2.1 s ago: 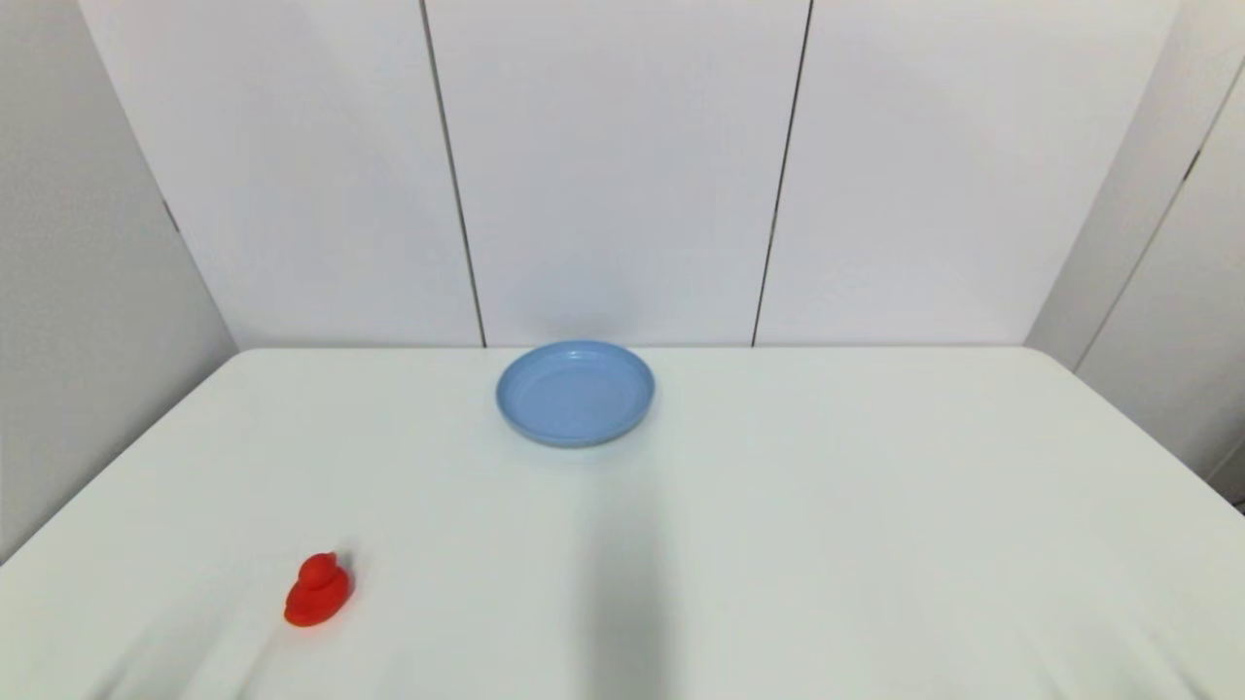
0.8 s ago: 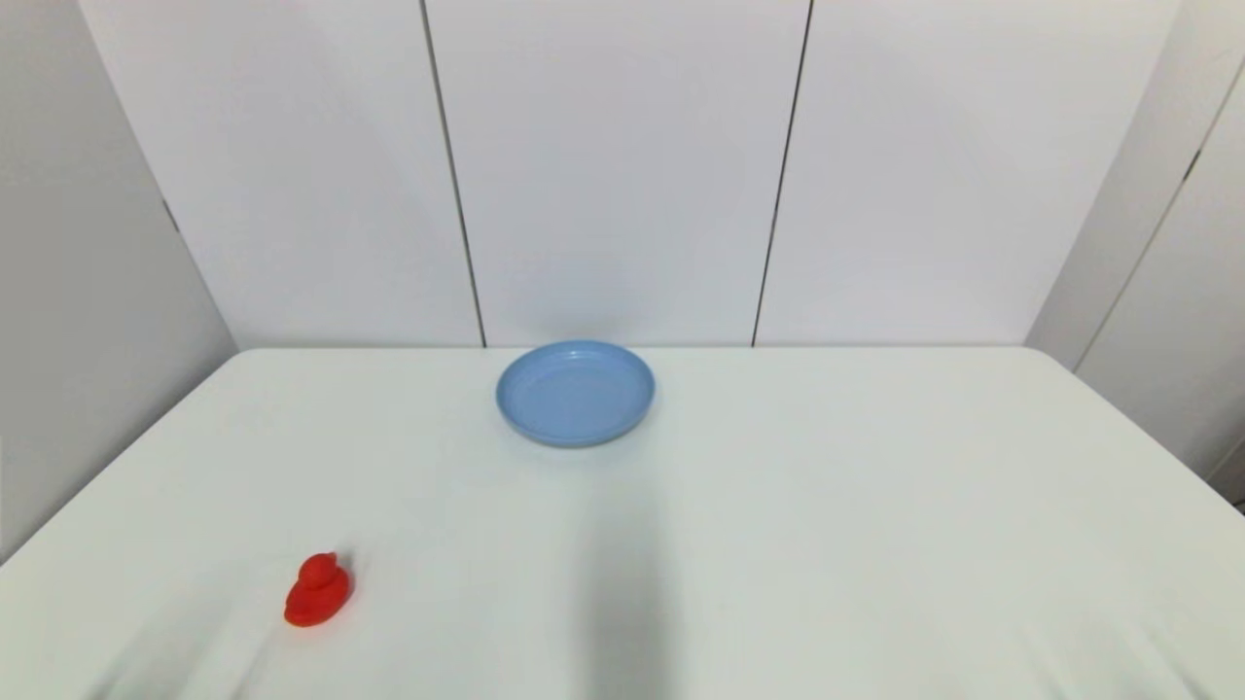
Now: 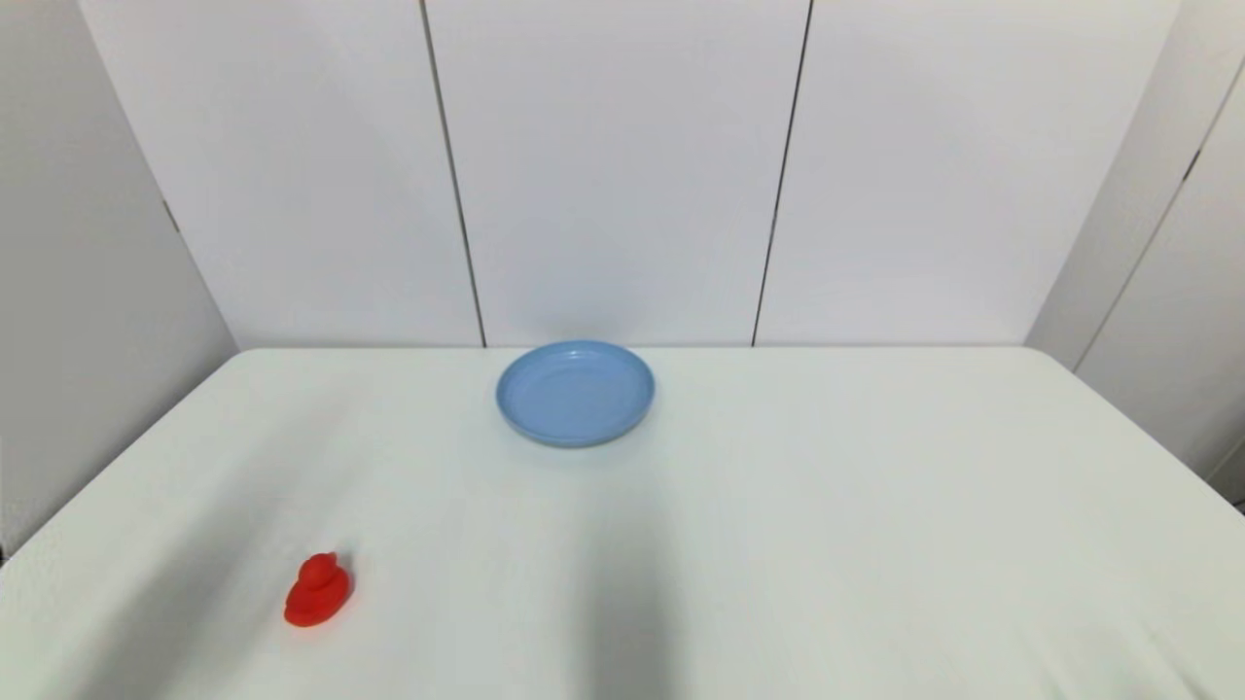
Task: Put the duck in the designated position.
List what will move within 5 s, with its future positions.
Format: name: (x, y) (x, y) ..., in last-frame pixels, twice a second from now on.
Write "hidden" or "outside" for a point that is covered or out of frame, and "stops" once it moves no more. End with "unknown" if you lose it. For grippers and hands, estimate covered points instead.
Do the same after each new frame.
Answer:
red rubber duck: (317, 591) (317, 591) (317, 591) (317, 591) (317, 591) (317, 591) (317, 591) (320, 591) (327, 566) (381, 426) (508, 294)
robot's left gripper: outside (60, 543) (182, 589) (236, 621) (275, 609) (287, 593) (299, 591) (303, 596) (307, 588) (365, 438) (493, 303)

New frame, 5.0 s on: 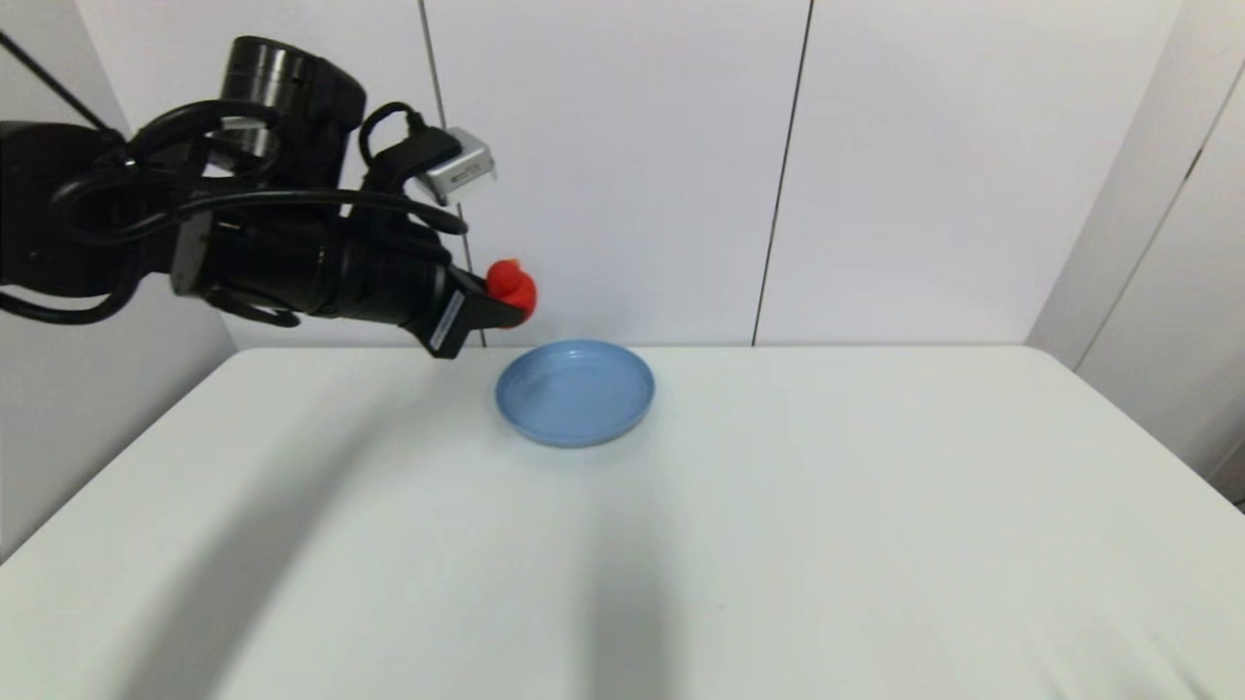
red rubber duck: (508, 294) (643, 285) (669, 320) (687, 358) (702, 391) stops
robot's left gripper: (493, 303) (628, 289) (687, 329) (690, 379) (692, 393) (694, 395) (693, 399) (691, 395) (652, 306) (415, 114) outside

